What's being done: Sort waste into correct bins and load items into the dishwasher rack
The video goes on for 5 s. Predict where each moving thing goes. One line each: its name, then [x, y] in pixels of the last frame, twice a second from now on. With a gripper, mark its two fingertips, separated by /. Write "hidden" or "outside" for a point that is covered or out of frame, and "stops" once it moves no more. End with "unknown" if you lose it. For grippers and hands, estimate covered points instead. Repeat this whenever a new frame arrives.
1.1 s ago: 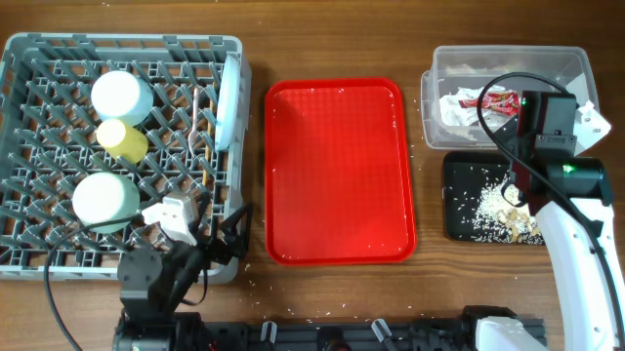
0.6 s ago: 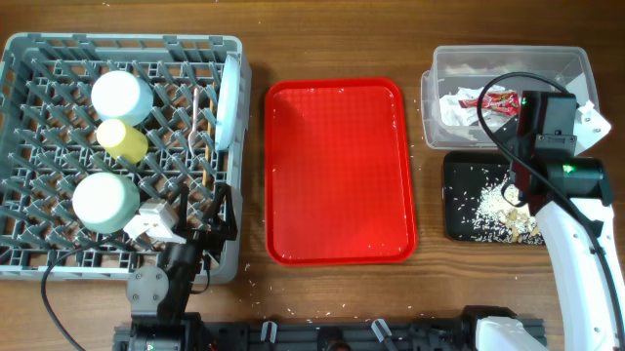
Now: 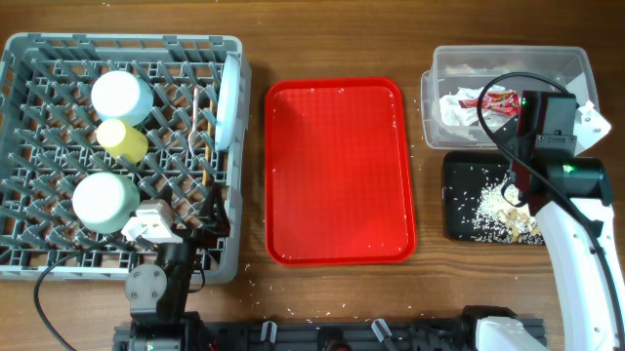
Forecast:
robot's right gripper: [521, 130]/[561, 170] [521, 130]/[561, 170] [537, 126]/[576, 171] [472, 155]/[515, 169] [463, 173]/[508, 180] [457, 177]/[512, 178] stops

